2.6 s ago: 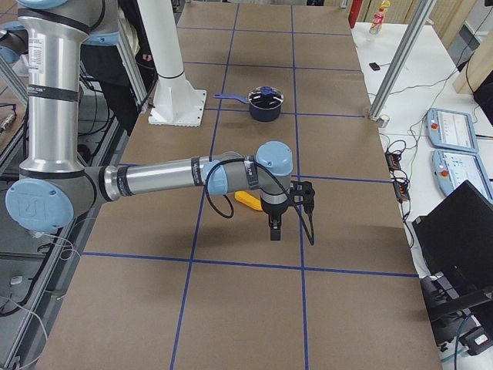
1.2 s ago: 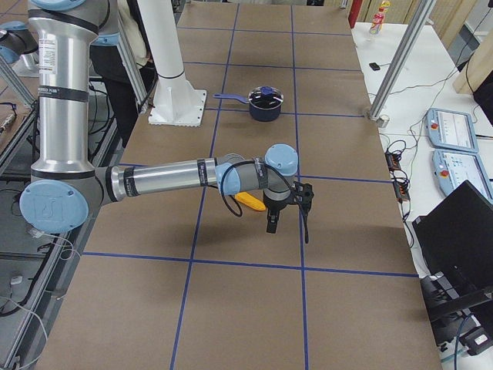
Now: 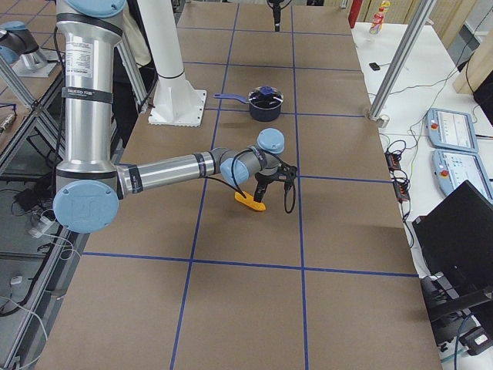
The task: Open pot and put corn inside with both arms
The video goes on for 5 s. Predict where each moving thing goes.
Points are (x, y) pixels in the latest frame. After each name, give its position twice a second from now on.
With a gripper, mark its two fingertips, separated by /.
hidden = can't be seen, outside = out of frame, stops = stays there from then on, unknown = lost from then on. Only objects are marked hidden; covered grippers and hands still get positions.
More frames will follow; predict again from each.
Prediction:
yellow corn cob: (250, 201) (250, 201) (250, 201) (250, 201) (250, 201) (250, 201) (250, 201) (252, 199) (257, 192) (259, 190) (260, 190)
left gripper (near arm): (257, 202)/(260, 192) (254, 205)/(257, 195) (252, 206)/(255, 196) (251, 206)/(254, 196) (249, 207)/(253, 197) (248, 208)/(252, 198) (249, 206)/(252, 198) (250, 203)/(252, 198) (255, 197)/(257, 192) stops
right gripper (far arm): (277, 32)/(277, 27) (274, 46)/(274, 41) (274, 57)/(274, 52) (275, 68)/(275, 62) (276, 78)/(276, 72) (274, 82)/(274, 76) (273, 85)/(273, 79) (273, 88)/(273, 82) (268, 92)/(268, 85) (265, 93)/(265, 88) (265, 93)/(265, 89)

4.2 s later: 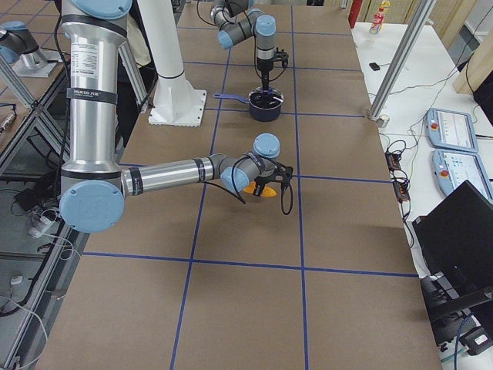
yellow corn cob: (259, 190) (259, 190) (260, 190) (265, 183) (272, 171) (270, 152) (263, 130) (255, 107) (254, 97) (257, 95) (260, 94)
glass lid with blue knob: (266, 96) (266, 96) (266, 96) (267, 91) (268, 84) (271, 76) (276, 68) (280, 61) (277, 55) (271, 52) (269, 51)
left gripper (near arm): (257, 195)/(259, 190) (257, 195)/(259, 190) (258, 196)/(260, 190) (262, 189)/(264, 184) (269, 176)/(272, 171) (267, 157)/(270, 152) (259, 133)/(263, 129) (252, 110)/(256, 106) (251, 99)/(255, 96) (254, 96)/(257, 93) (257, 96)/(260, 93)
right gripper (far arm): (266, 93)/(266, 87) (265, 93)/(265, 88) (264, 93)/(264, 89) (265, 89)/(265, 85) (265, 81)/(265, 77) (269, 73)/(269, 69) (273, 65)/(273, 61) (277, 57)/(278, 54) (275, 51)/(276, 48) (270, 47)/(270, 44) (268, 46)/(268, 43)

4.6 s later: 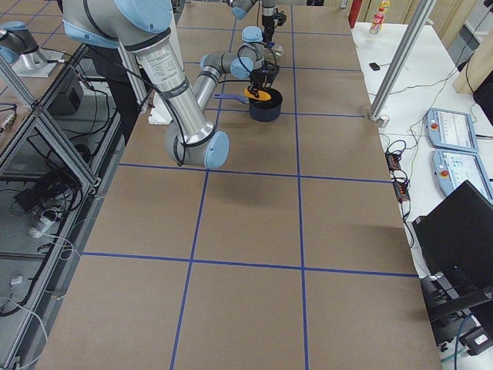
yellow corn cob: (257, 94) (260, 95) (264, 95) (266, 96) (265, 99) (265, 102) stops
left gripper (near arm): (254, 96)/(257, 92) (258, 96)/(260, 93) (262, 97)/(264, 94) (264, 99)/(266, 95) (263, 101)/(265, 97) (261, 103)/(265, 99) (263, 104)/(267, 98) (275, 100)/(276, 92) (286, 131)/(287, 122) (298, 165)/(297, 155) (309, 200)/(308, 188)

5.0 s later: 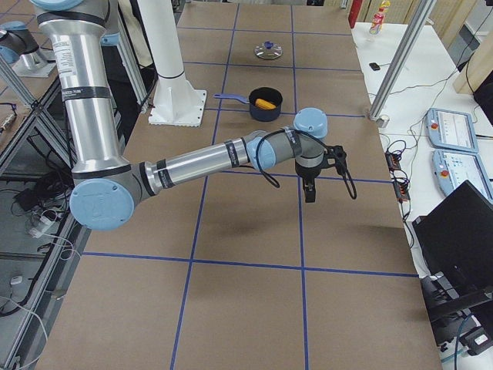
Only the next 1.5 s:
left gripper (near arm): (310, 203)/(309, 191) (300, 223)/(299, 211) (290, 243)/(290, 230) (280, 264)/(280, 250)

